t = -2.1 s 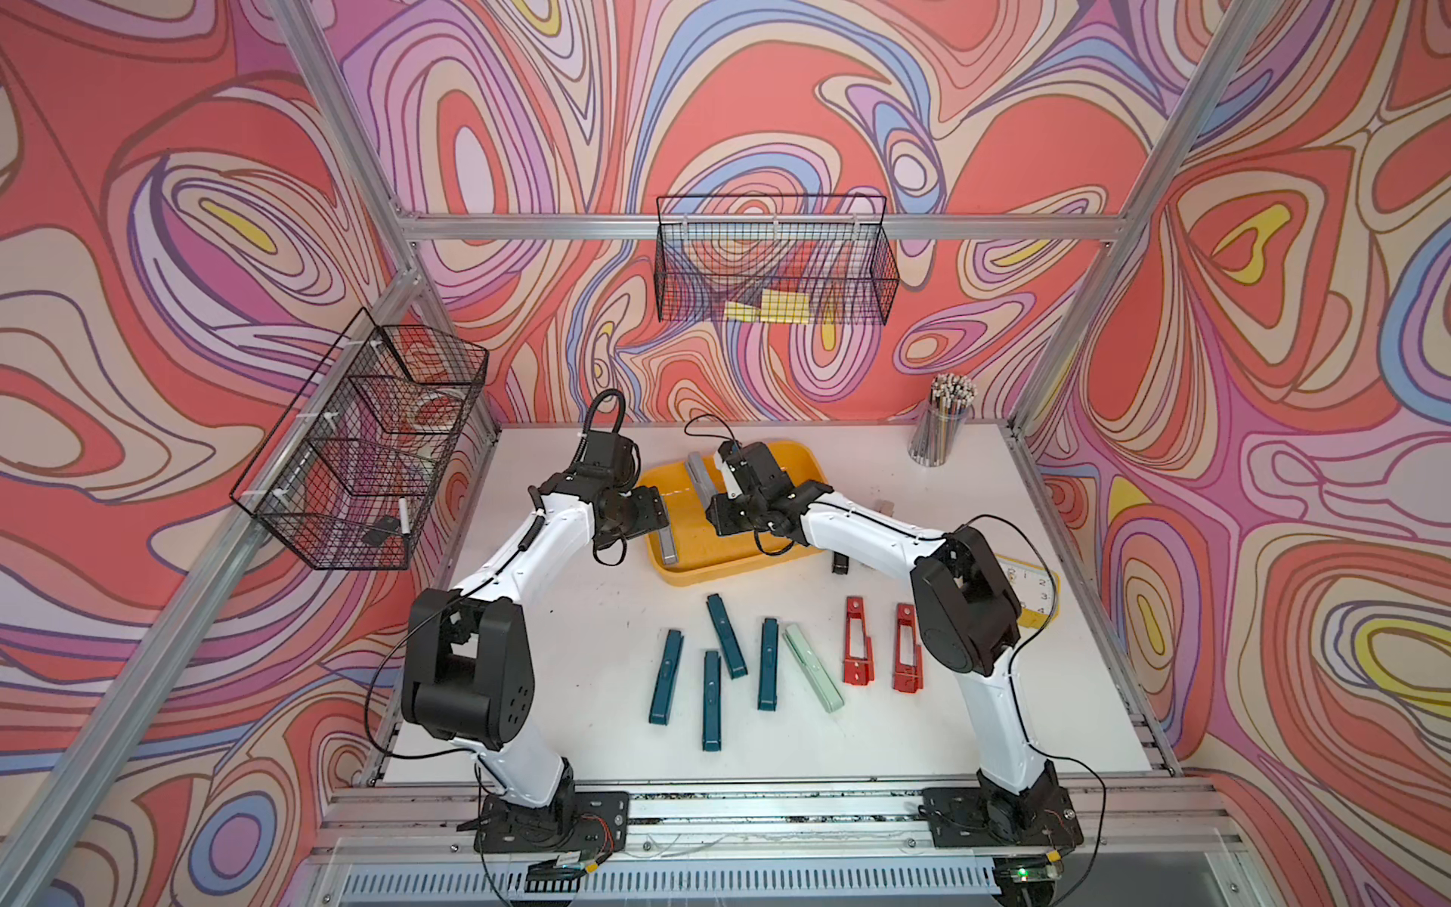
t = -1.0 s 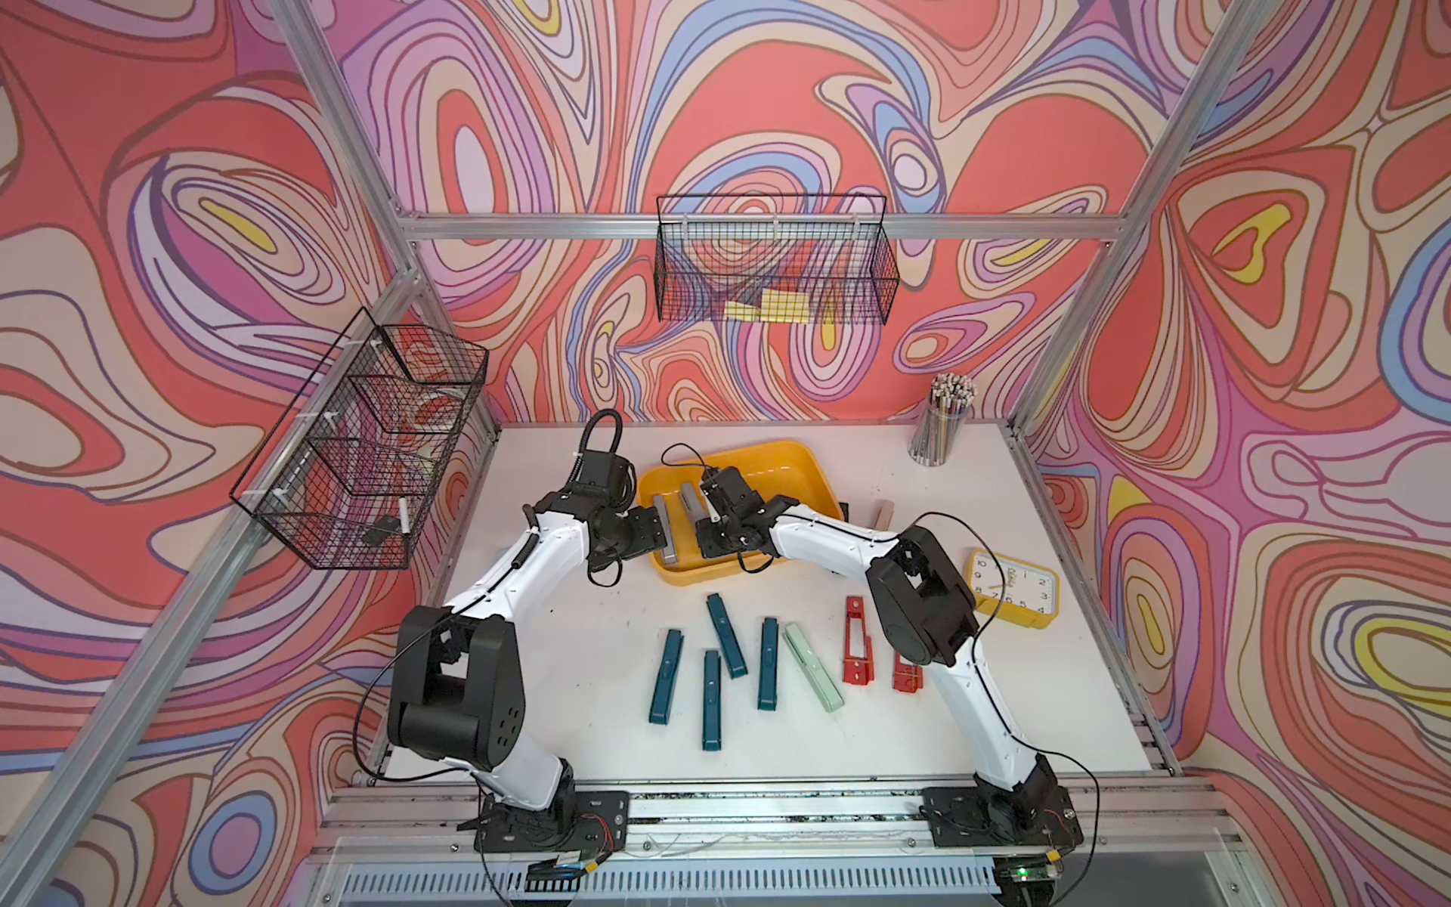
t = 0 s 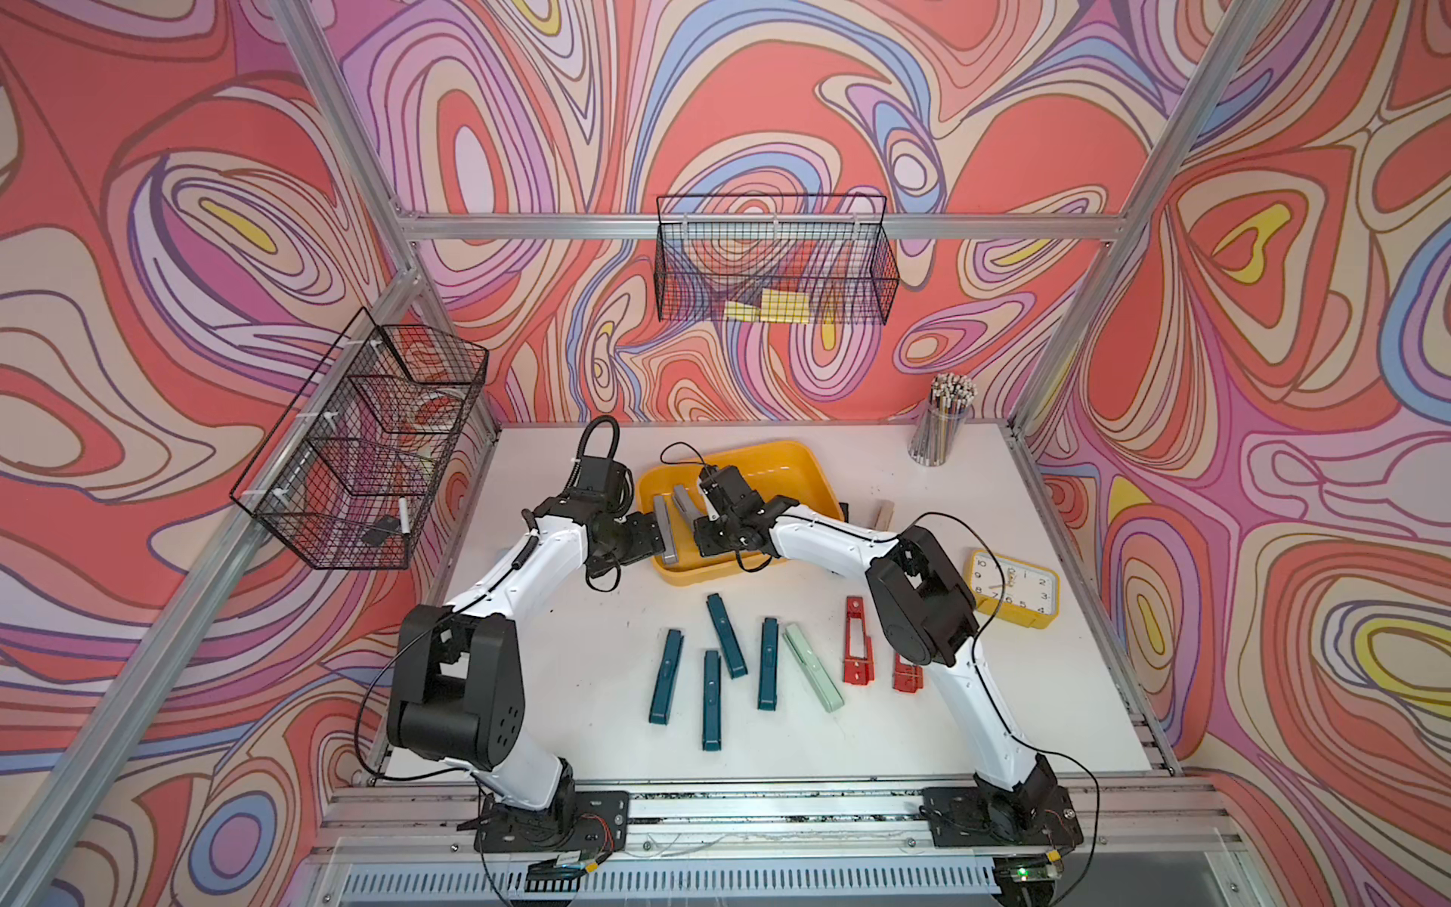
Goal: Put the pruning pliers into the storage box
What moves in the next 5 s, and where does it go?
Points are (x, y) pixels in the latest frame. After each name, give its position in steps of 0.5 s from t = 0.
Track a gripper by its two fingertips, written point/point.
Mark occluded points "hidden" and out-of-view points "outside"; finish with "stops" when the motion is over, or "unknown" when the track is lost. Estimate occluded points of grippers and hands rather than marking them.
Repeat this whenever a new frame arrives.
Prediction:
robot's left gripper: (619, 556)/(660, 539) (619, 558)/(660, 541) (624, 539)/(659, 524) (670, 509)/(677, 505) (719, 503)/(719, 503) (715, 491)/(715, 491) (714, 508)/(714, 508) (710, 516)/(710, 516) (702, 525)/(702, 525) stops
robot's right gripper: (695, 538)/(710, 535) (692, 541)/(711, 536) (698, 532)/(721, 526) (740, 509)/(765, 503) (806, 532)/(836, 529) (819, 533)/(857, 531) (814, 536)/(857, 534) (814, 545)/(857, 543) stops

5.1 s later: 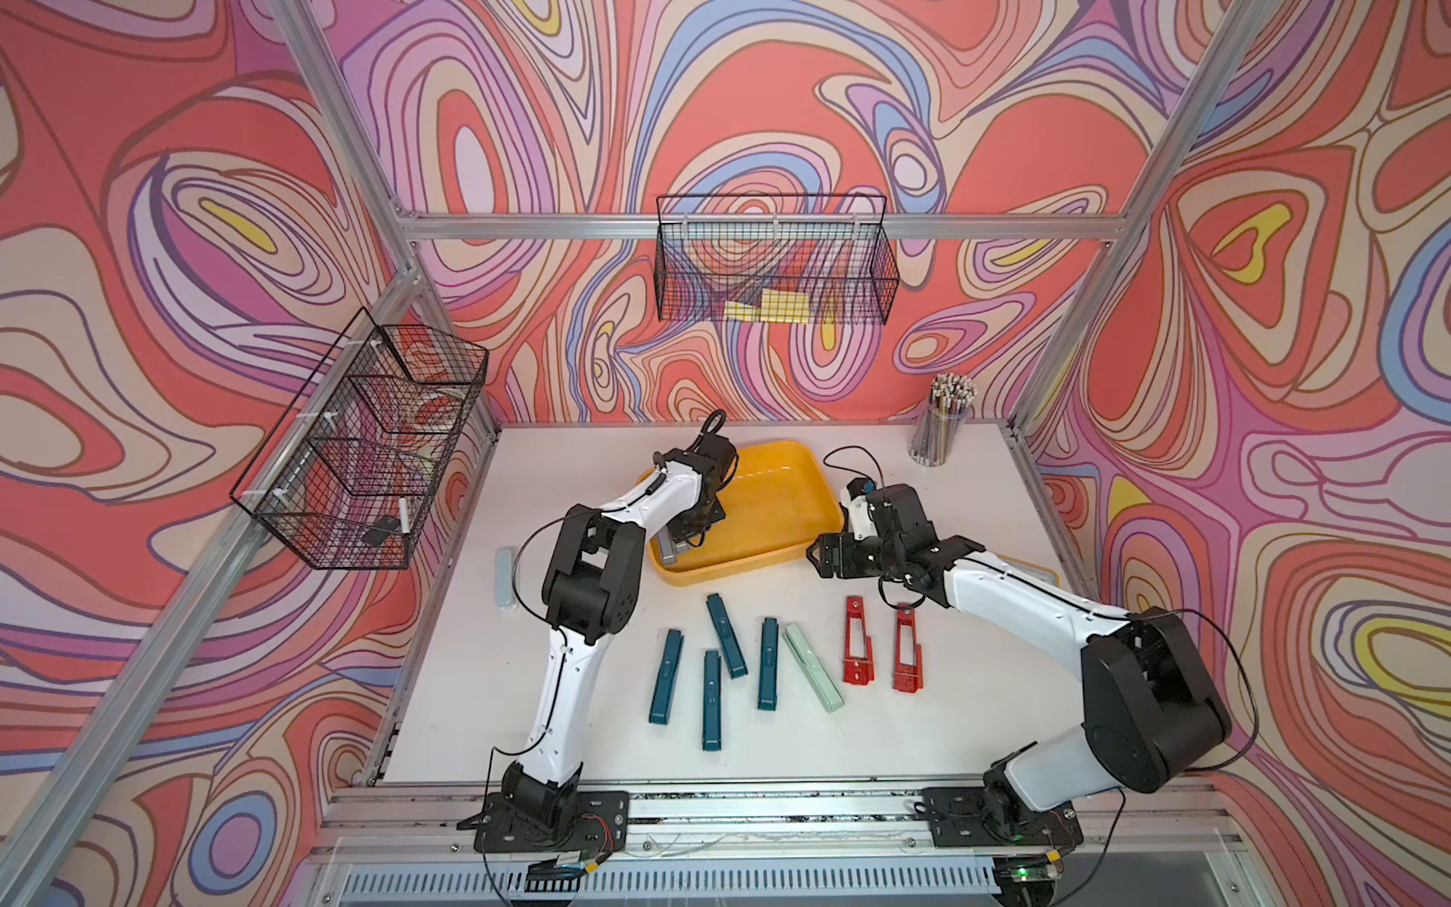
robot's left gripper: (691, 524)/(691, 524) (699, 509)/(707, 506) (684, 512)/(723, 502) (704, 564)/(747, 554) (704, 575)/(745, 565) (704, 573)/(745, 562) (702, 574)/(744, 562) (683, 571)/(729, 558) (633, 542)/(684, 524) (631, 534)/(661, 524) (639, 540)/(655, 535)
robot's right gripper: (808, 553)/(849, 551) (808, 552)/(850, 551) (827, 544)/(862, 543) (829, 554)/(859, 554) (831, 558)/(857, 558) (829, 553)/(854, 553) (833, 546)/(847, 546) (838, 554)/(851, 554) (858, 552)/(871, 552) (859, 536)/(872, 536) (858, 538)/(872, 538)

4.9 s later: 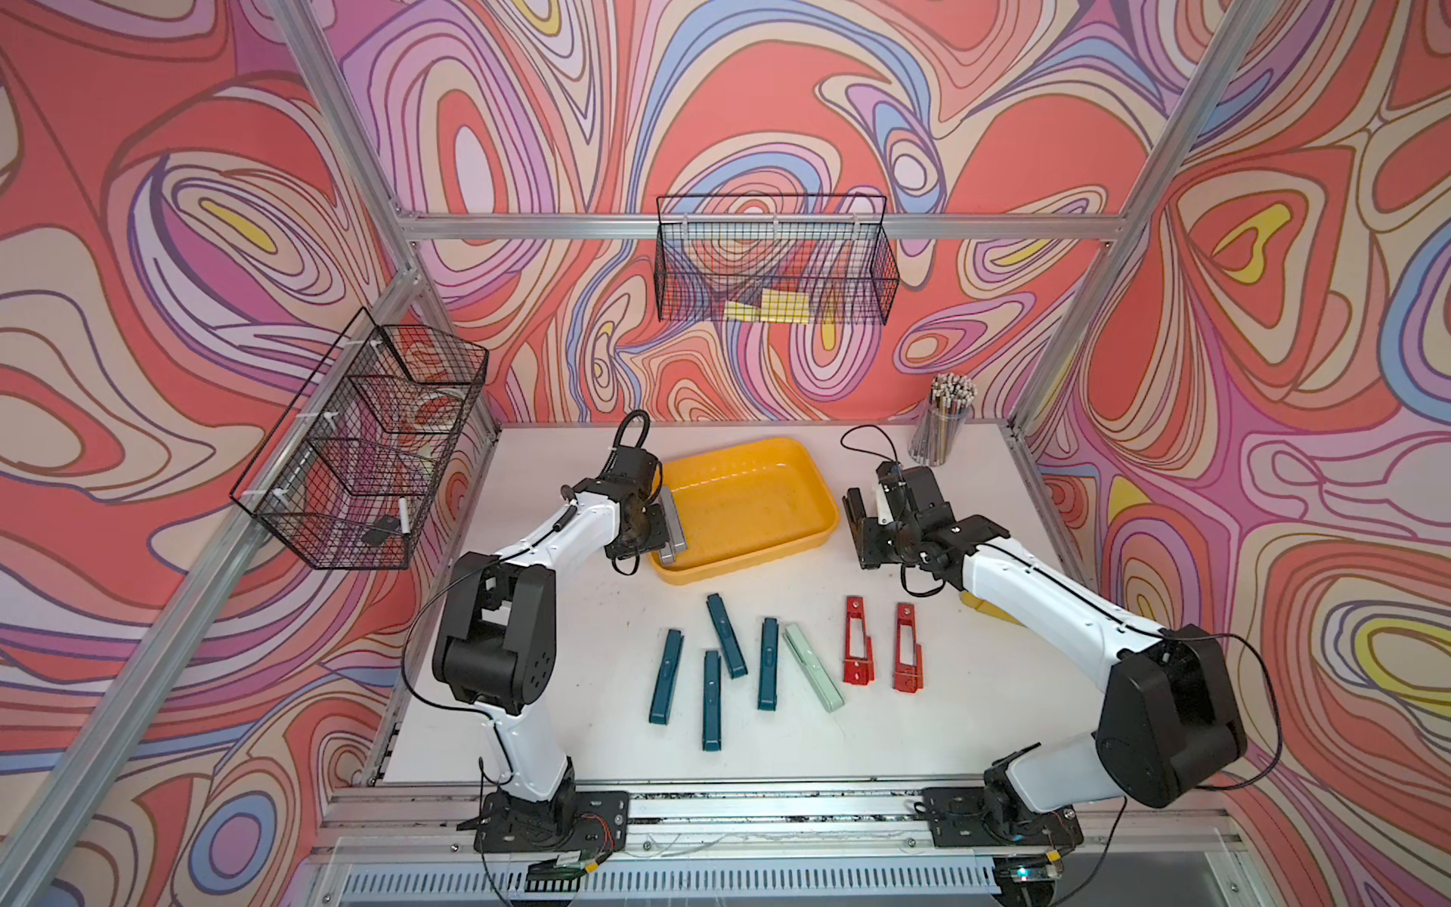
yellow storage box: (739, 508) (744, 510) (748, 512) (778, 520) stops
gray pruning pliers: (673, 522) (678, 522) (682, 519) (713, 523) stops
gray pruning pliers: (662, 531) (664, 528) (669, 528) (699, 530) stops
black pruning pliers: (859, 526) (857, 526) (852, 522) (818, 503) (775, 517) (759, 525) (752, 521) stops
robot's left gripper: (638, 541)/(656, 536) (648, 533)/(652, 532) (654, 532)/(657, 532) (686, 532)/(689, 531) (693, 533)/(696, 532) (691, 532)/(703, 528) (680, 532)/(711, 522) (651, 523)/(689, 512) (638, 536)/(686, 523) stops
robot's right gripper: (858, 538)/(872, 538) (856, 539)/(869, 539) (850, 534)/(864, 534) (819, 514)/(831, 514) (775, 525)/(787, 524) (758, 535)/(770, 534) (749, 527)/(761, 526) (746, 527)/(757, 526) stops

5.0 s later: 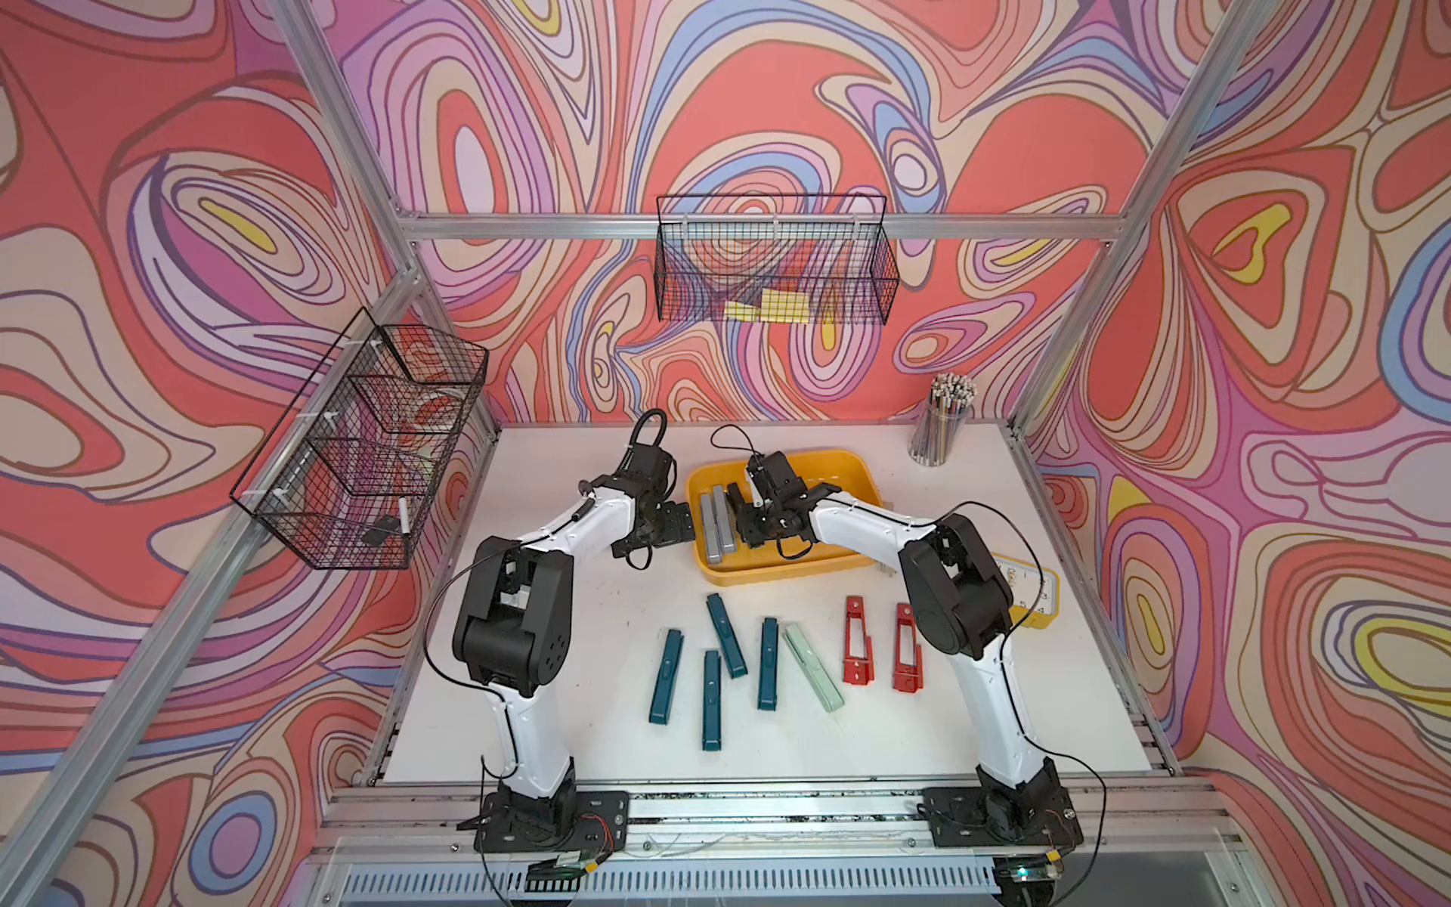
robot's right gripper: (737, 526)/(757, 524) (739, 534)/(764, 532) (742, 524)/(769, 521) (746, 510)/(775, 506) (777, 499)/(794, 498) (773, 504)/(780, 503) (759, 509)/(766, 509) (749, 509)/(756, 509) (745, 515)/(752, 515) (745, 521)/(751, 520) (762, 523)/(771, 522)

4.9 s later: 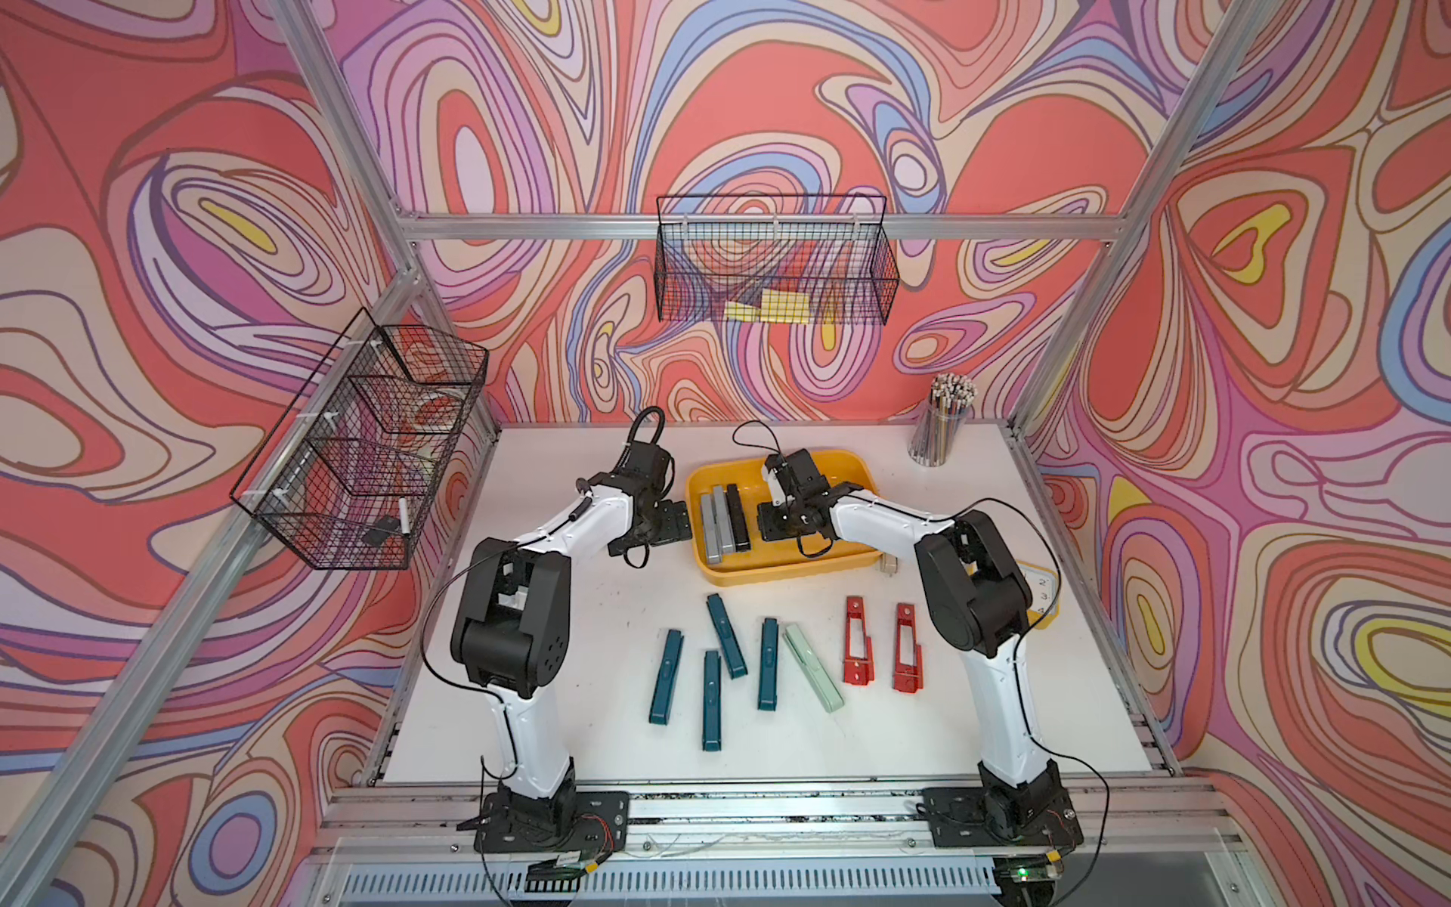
robot's right gripper: (759, 525)/(767, 524) (775, 503)/(793, 500) (836, 504)/(870, 502) (863, 548)/(900, 549) (875, 553)/(912, 557) (877, 564)/(910, 569) (881, 570)/(906, 575) (876, 568)/(900, 572) stops

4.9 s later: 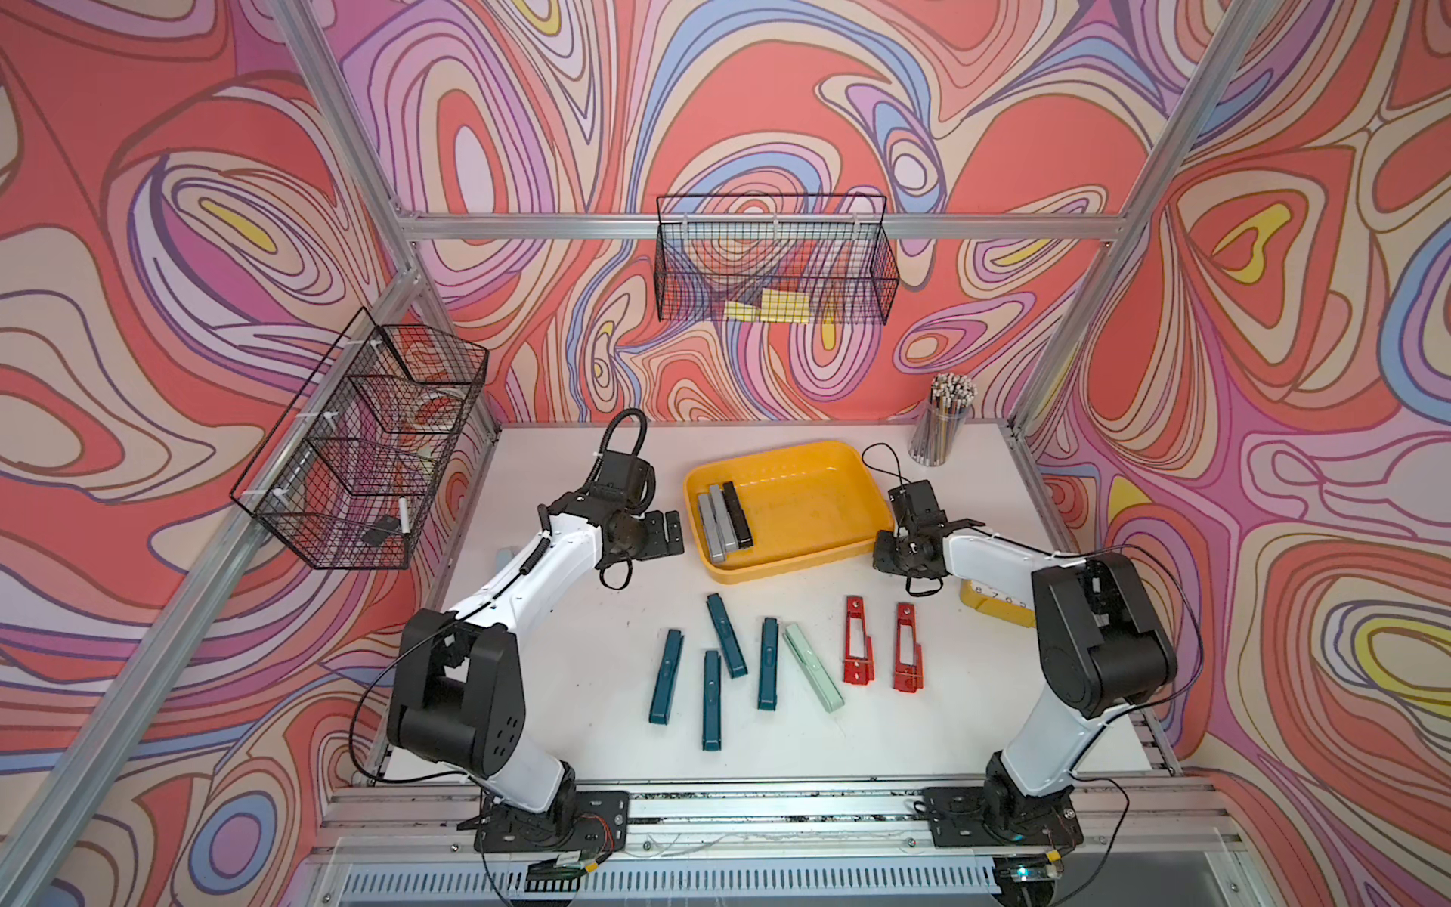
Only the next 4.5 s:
beige pruning pliers: (891, 537) (902, 544) (907, 518) (903, 496) (863, 490) (823, 485) (789, 483) (778, 497) (769, 499) (761, 502)
robot's left gripper: (625, 547)/(677, 536) (626, 546)/(679, 534) (628, 546)/(679, 534) (629, 546)/(680, 532) (648, 528)/(696, 512) (657, 546)/(702, 527) stops
robot's right gripper: (883, 559)/(897, 561) (898, 575)/(913, 578) (914, 551)/(930, 554) (897, 518)/(913, 520) (849, 485)/(862, 486) (792, 505)/(805, 504) (788, 504)/(801, 504) (777, 519)/(790, 518) (768, 524)/(781, 523) (759, 525)/(772, 523)

